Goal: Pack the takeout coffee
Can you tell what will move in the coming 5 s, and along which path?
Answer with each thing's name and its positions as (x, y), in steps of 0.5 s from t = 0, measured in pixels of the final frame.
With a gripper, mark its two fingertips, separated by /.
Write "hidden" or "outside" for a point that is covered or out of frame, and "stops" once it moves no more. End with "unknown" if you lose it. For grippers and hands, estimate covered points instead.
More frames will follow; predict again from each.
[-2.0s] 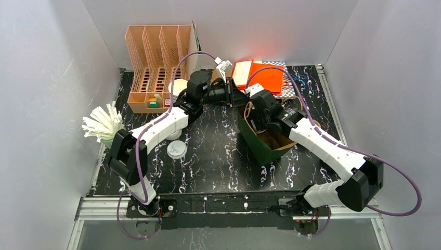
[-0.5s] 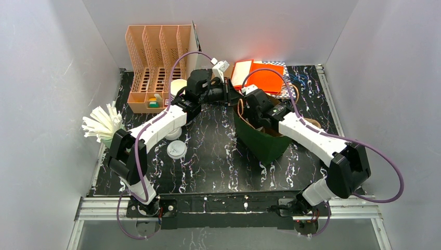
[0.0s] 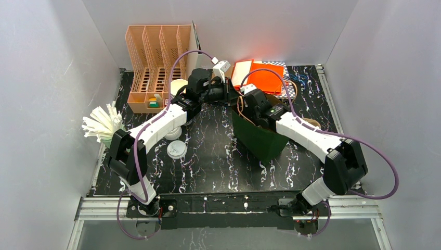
green paper bag: (260, 128) (260, 128) (260, 128) (260, 129) (258, 129) (257, 125) (250, 117) stops
coffee cup with white lid: hidden hidden hidden hidden (251, 123) (248, 120) (242, 115) stops
robot's left gripper: (245, 99)/(246, 100) (245, 99)/(245, 99) (244, 98)/(245, 99) (244, 97)/(245, 98) (243, 97)/(243, 97) (239, 91)/(240, 92) (232, 82)/(234, 82) (212, 70)/(224, 71) (167, 74)/(181, 70) (159, 87)/(166, 84) (163, 90)/(168, 88)
robot's right gripper: (243, 124)/(259, 118) (243, 123)/(258, 117) (242, 122)/(257, 116) (243, 124)/(260, 116) (246, 118)/(265, 111) (252, 105)/(273, 99) (260, 96)/(283, 90) (257, 93)/(279, 86) (247, 95)/(268, 88) stops

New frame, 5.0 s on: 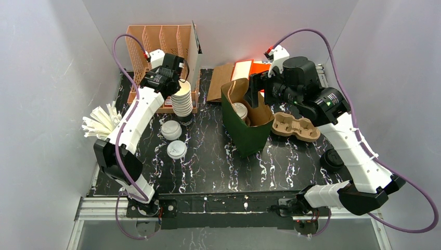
green paper cup: (181, 93) (181, 94) (178, 89) (170, 75) (187, 117) (204, 146) (207, 151) (202, 149) (202, 148) (207, 147) (214, 145)
robot's left gripper: (163, 91)/(168, 88) (166, 91)/(168, 91) (165, 87)/(167, 86) (154, 76)/(155, 75) (172, 114)/(174, 113) (193, 140)/(194, 139) (195, 144)/(199, 143) (186, 140)/(201, 136) (176, 141)/(188, 134) (184, 141)/(192, 124) (185, 148)/(188, 130)
robot's right gripper: (244, 96)/(264, 88) (243, 95)/(262, 88) (221, 84)/(236, 79) (207, 85)/(221, 80) (218, 91)/(233, 86) (237, 97)/(254, 92) (234, 106)/(249, 101) (215, 134)/(227, 125) (207, 146)/(218, 137) (209, 136)/(222, 128) (206, 137)/(221, 129)

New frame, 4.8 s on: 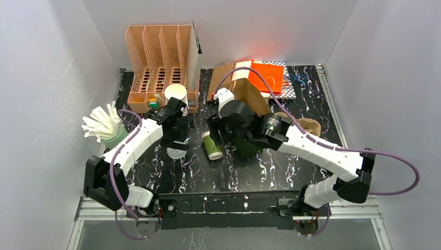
green paper cup: (212, 146) (218, 145) (221, 143) hidden hidden (207, 133) (207, 132) (212, 142) (206, 142) stops
robot's left gripper: (188, 146)/(192, 129) (169, 153)/(175, 136) (159, 157)/(167, 140) (161, 154)/(172, 138) (174, 144)/(184, 131) (191, 133)/(195, 127) (193, 131)/(194, 130) (199, 139)/(200, 138) (194, 138)/(195, 138) (191, 136)/(196, 135) (188, 128)/(204, 125)
robot's right gripper: (210, 135)/(224, 127) (210, 151)/(228, 142) (217, 149)/(234, 145) (215, 151)/(229, 147) (210, 148)/(223, 141) (207, 145)/(218, 134) (206, 145)/(220, 130) (214, 118)/(233, 106) (246, 66)/(268, 64) (308, 82)/(322, 91) (326, 132)/(334, 142)

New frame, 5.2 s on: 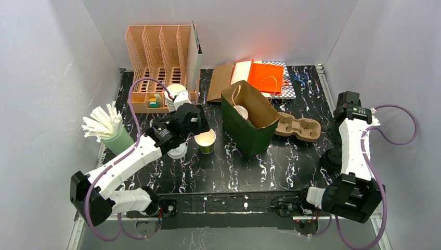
black cup lid: (333, 159) (333, 159) (333, 159) (333, 159) (333, 159) (333, 157) (334, 151) (332, 125) (303, 87) (268, 95) (244, 150)
robot's left gripper: (191, 126)/(207, 122) (195, 128)/(211, 125) (198, 128)/(214, 125) (197, 128)/(214, 126) (198, 126)/(214, 125) (198, 126)/(214, 125) (198, 126)/(215, 125) (199, 126)/(215, 125) (199, 126)/(215, 125) (195, 125)/(211, 123) (172, 128)/(187, 122)
robot's right gripper: (331, 138)/(337, 147) (327, 148)/(334, 159) (326, 145)/(340, 160) (328, 146)/(341, 163) (330, 148)/(341, 165) (329, 152)/(338, 166) (329, 147)/(338, 161) (334, 119)/(341, 135) (301, 80)/(310, 92) (252, 84)/(265, 85) (208, 115)/(217, 110)

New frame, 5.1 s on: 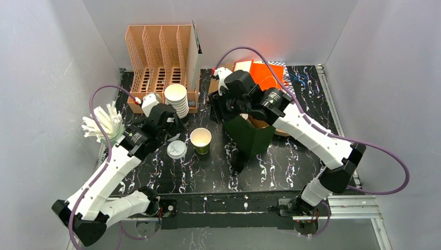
black cup lid: (238, 162) (240, 179) (240, 180) hidden hidden (221, 121) (213, 95) (208, 87) (205, 82) (206, 85) (204, 91)
robot's left gripper: (166, 130)/(180, 123) (174, 135)/(186, 131) (176, 140)/(188, 137) (171, 141)/(184, 138) (172, 141)/(185, 138) (192, 130)/(209, 124) (198, 103)/(214, 109) (197, 85)/(216, 98) (206, 82)/(215, 89) (205, 85)/(211, 90) (197, 93)/(202, 99)
robot's right gripper: (210, 118)/(219, 113) (226, 166)/(238, 156) (232, 188)/(242, 178) (231, 182)/(237, 177) (216, 177)/(216, 177) (218, 119)/(218, 119) (210, 87)/(210, 87) (206, 72)/(206, 73) (207, 71)/(207, 72) (210, 74)/(211, 79) (218, 87)/(224, 101)

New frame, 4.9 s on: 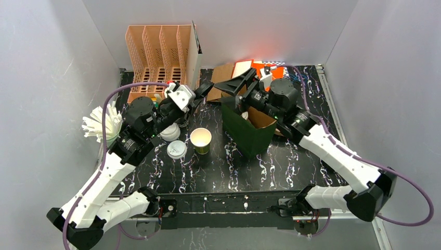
black cup lid: (204, 90) (201, 104) (206, 111) (211, 117) (214, 122) (215, 123) (213, 124) (208, 128) (206, 136) (203, 137) (200, 137)
robot's left gripper: (198, 91)/(203, 97) (196, 104)/(201, 110) (204, 112)/(207, 118) (212, 118)/(213, 126) (211, 119)/(213, 126) (210, 117)/(212, 125) (205, 110)/(209, 127) (175, 111)/(195, 126) (162, 132)/(185, 126) (162, 150)/(183, 139) (169, 153)/(187, 140)
robot's right gripper: (216, 84)/(220, 97) (215, 81)/(229, 93) (213, 92)/(222, 96) (209, 112)/(215, 114) (209, 119)/(214, 122) (210, 121)/(214, 123) (209, 122)/(214, 123) (206, 122)/(214, 118) (202, 139)/(212, 128) (199, 138)/(209, 125) (194, 138)/(203, 125)

